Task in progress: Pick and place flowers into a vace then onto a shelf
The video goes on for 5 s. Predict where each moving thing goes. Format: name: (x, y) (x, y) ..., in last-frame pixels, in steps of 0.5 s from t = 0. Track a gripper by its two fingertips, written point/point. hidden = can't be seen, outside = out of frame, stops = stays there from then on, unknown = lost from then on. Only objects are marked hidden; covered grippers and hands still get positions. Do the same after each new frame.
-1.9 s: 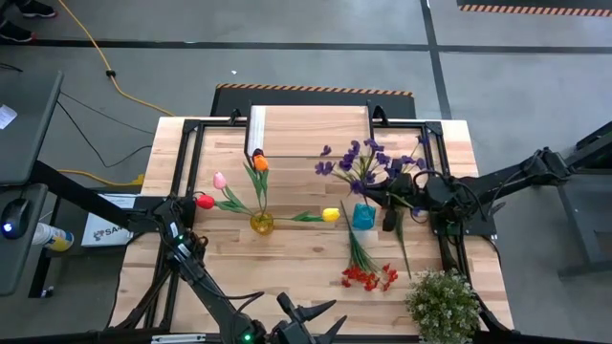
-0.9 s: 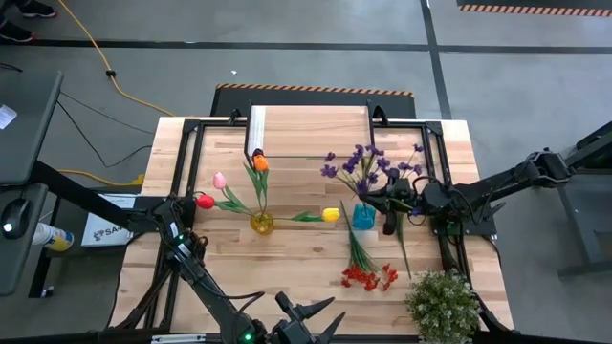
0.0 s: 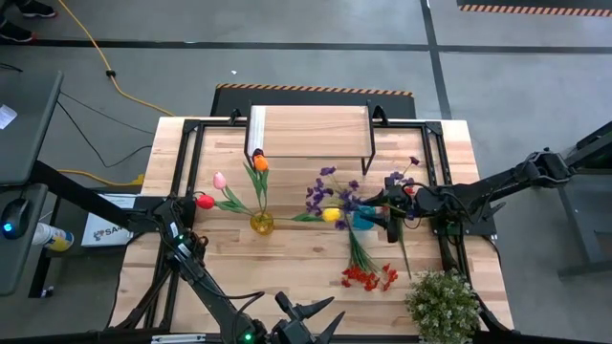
purple flower bunch: (356, 195) (356, 196) (359, 203) (362, 209) (362, 209) (362, 206) (363, 205) (363, 206) stops
blue glass vase: (363, 218) (363, 218) (363, 218) (364, 220) (365, 221) (365, 222) (366, 224) (367, 228) (369, 235) stops
robot's right gripper: (358, 215)/(358, 204) (359, 218)/(359, 205) (367, 222)/(366, 209) (372, 227)/(370, 214) (373, 228)/(371, 216) (376, 224)/(374, 211) (380, 228)/(377, 217) (380, 227)/(377, 216) (384, 234)/(379, 223) (382, 230)/(378, 220) (385, 234)/(381, 224)

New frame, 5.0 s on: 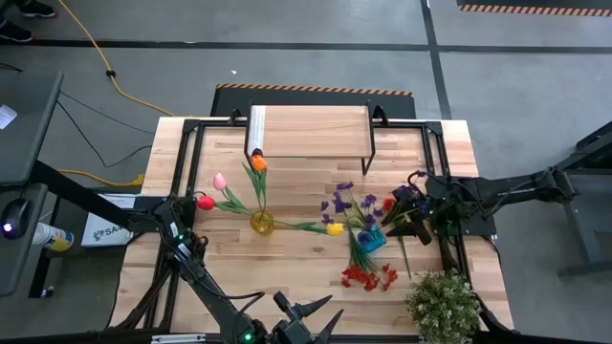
robot's right gripper: (385, 234)/(381, 224) (396, 233)/(392, 222) (405, 232)/(401, 222) (429, 230)/(428, 221) (419, 223)/(423, 216) (420, 229)/(423, 221) (415, 226)/(419, 218) (419, 231)/(423, 222) (409, 228)/(414, 221) (405, 228)/(413, 221) (401, 231)/(410, 224)

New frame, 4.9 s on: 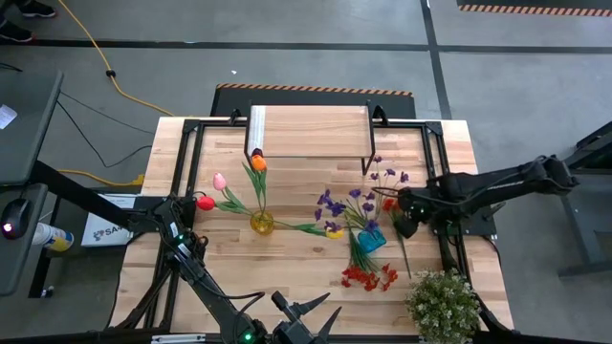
red flower bunch: (401, 220) (400, 220) (400, 220) (400, 219) (400, 218) (400, 212) (401, 200) (415, 167) (427, 141) (415, 147) (409, 156)
robot's right gripper: (402, 229)/(411, 221) (397, 234)/(406, 228) (397, 231)/(406, 224) (396, 229)/(403, 224) (400, 227)/(402, 226) (402, 224)/(402, 224) (404, 213)/(405, 213) (407, 182)/(407, 182) (423, 150)/(423, 150) (401, 164)/(401, 164) (398, 172)/(398, 172)

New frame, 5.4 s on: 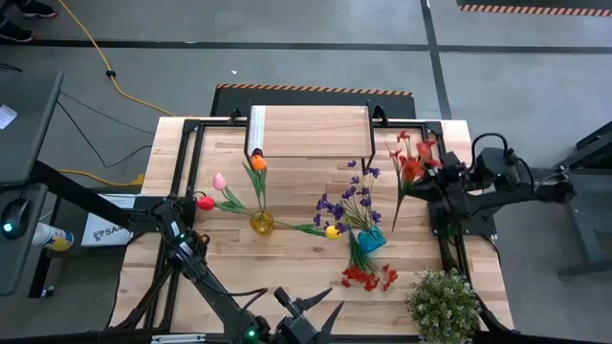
red flower bunch: (409, 170) (396, 189) (391, 198) (382, 204) (377, 206) (383, 213) (391, 225) (392, 233) stops
robot's left gripper: (332, 288)/(345, 303) (333, 287)/(346, 302) (333, 287)/(346, 302) (333, 287)/(346, 302) (333, 287)/(346, 302) (333, 287)/(346, 302) (333, 287)/(346, 302) (333, 287)/(346, 302) (334, 288)/(347, 304) (337, 300)/(349, 318) (341, 313)/(349, 331)
robot's right gripper: (400, 191)/(400, 190) (384, 206)/(384, 206) (383, 212)/(383, 212) (375, 215)/(375, 214) (371, 218)/(371, 217) (377, 223)/(377, 222) (384, 235)/(383, 231) (392, 249)/(388, 238) (404, 260)/(398, 248) (414, 268)/(409, 258) (420, 276)/(416, 268)

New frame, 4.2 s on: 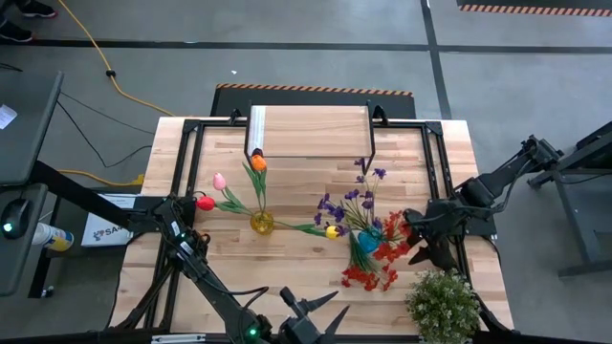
robot's left gripper: (338, 292)/(350, 309) (339, 306)/(349, 323) (342, 317)/(349, 334) (342, 309)/(344, 324) (325, 311)/(326, 319) (325, 298)/(327, 303) (338, 306)/(339, 311) (336, 281)/(336, 286) (344, 257)/(344, 261) (348, 244)/(352, 259) (353, 246)/(355, 264)
robot's right gripper: (409, 264)/(403, 253) (417, 270)/(412, 261) (419, 279)/(413, 271) (418, 282)/(410, 275) (429, 286)/(416, 281) (450, 284)/(434, 281) (454, 282)/(438, 279) (453, 282)/(438, 279) stops

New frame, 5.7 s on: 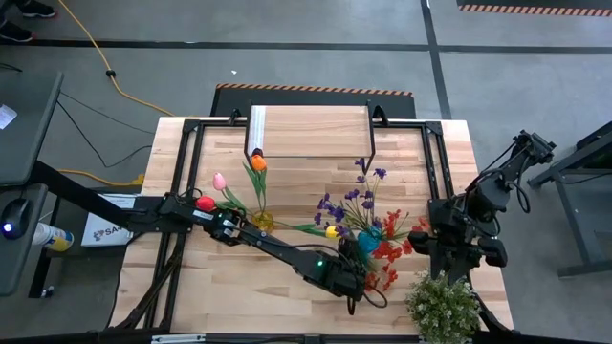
red flower bunch: (363, 259) (363, 259) (363, 259) (363, 258) (361, 257) (359, 272) (356, 282) (352, 292) (349, 302) (347, 304) (343, 302)
robot's left gripper: (356, 250)/(352, 264) (358, 251)/(351, 262) (360, 257)/(353, 265) (359, 258)/(355, 263) (359, 262)/(358, 264) (358, 277)/(357, 278) (354, 290)/(353, 292) (352, 293)/(352, 295) (345, 310)/(346, 313) (340, 314)/(340, 316) (339, 312)/(339, 314)

